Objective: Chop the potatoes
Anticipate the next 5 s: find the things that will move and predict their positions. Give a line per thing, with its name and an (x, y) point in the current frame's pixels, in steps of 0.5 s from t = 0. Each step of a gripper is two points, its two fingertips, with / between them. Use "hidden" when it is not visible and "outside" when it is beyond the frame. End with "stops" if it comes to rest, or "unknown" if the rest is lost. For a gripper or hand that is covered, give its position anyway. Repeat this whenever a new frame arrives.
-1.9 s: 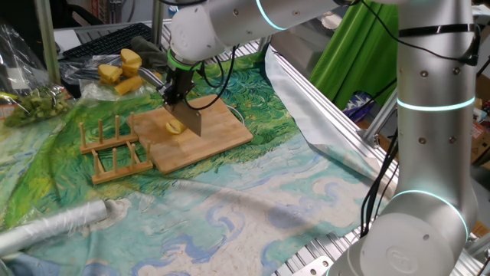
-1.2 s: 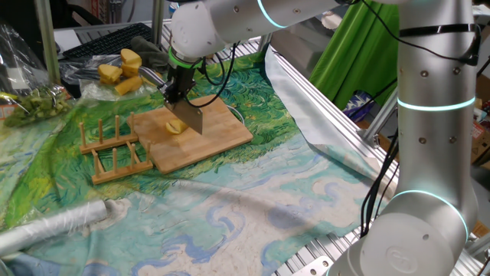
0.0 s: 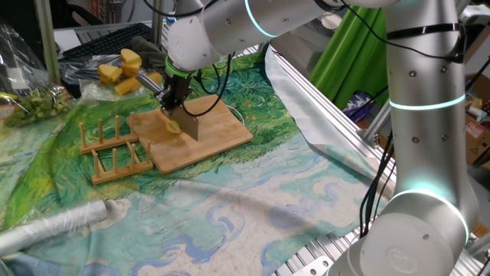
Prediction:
steel cleaver knife: (175, 114) (176, 113) (176, 112) (174, 116) (175, 114) (176, 109) (177, 104) (178, 103) (178, 105) (178, 107) (177, 111)
gripper: (167, 115)/(167, 114) (168, 113)/(169, 112) (169, 112)/(169, 111) (166, 116)/(166, 116) (167, 115)/(167, 114) (167, 110)/(168, 110) (169, 103)/(169, 103) (169, 103)/(169, 102) (169, 104)/(170, 104) (170, 107)/(170, 107) (168, 113)/(169, 113)

